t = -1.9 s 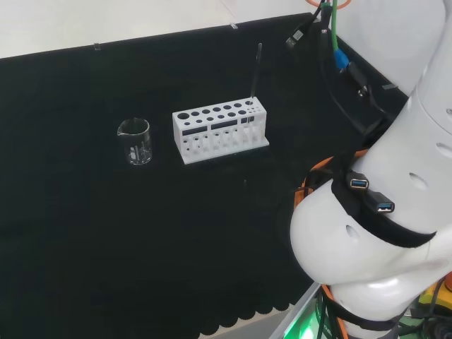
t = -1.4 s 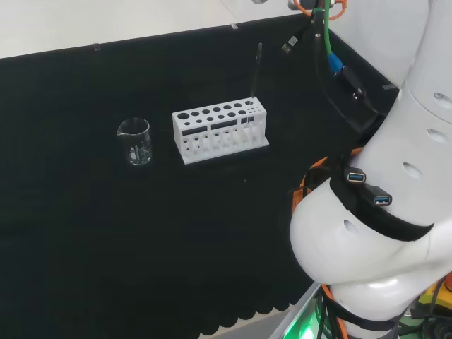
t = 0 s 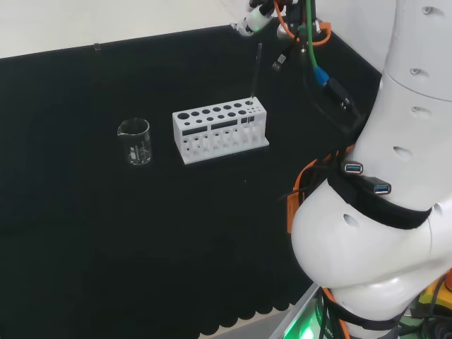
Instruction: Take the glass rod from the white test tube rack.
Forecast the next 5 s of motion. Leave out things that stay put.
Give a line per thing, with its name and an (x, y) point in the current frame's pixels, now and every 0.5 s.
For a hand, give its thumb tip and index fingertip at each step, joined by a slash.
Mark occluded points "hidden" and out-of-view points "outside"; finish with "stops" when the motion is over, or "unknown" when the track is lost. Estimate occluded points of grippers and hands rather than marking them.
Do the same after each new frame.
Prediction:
glass rod: (254, 89) (254, 89) (254, 89) (254, 89) (254, 89) (254, 89) (254, 89) (254, 89) (254, 89) (253, 88) (252, 79)
robot hand: (239, 30)/(244, 25) (242, 39)/(245, 33) (244, 48)/(246, 42) (244, 55)/(246, 49) (251, 62)/(249, 56) (252, 65)/(249, 58) (255, 66)/(251, 59) (258, 66)/(253, 59) (257, 65)/(251, 57) (257, 61)/(253, 56) (257, 53)/(252, 51)

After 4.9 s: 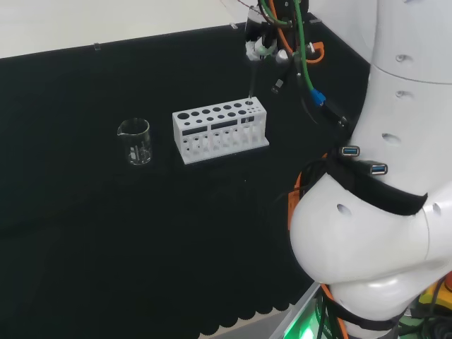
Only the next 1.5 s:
glass rod: (252, 83) (253, 65) (254, 48) (255, 35)
robot hand: (257, 56)/(251, 54) (258, 41)/(252, 39) (259, 26)/(253, 23) (259, 13)/(254, 11)

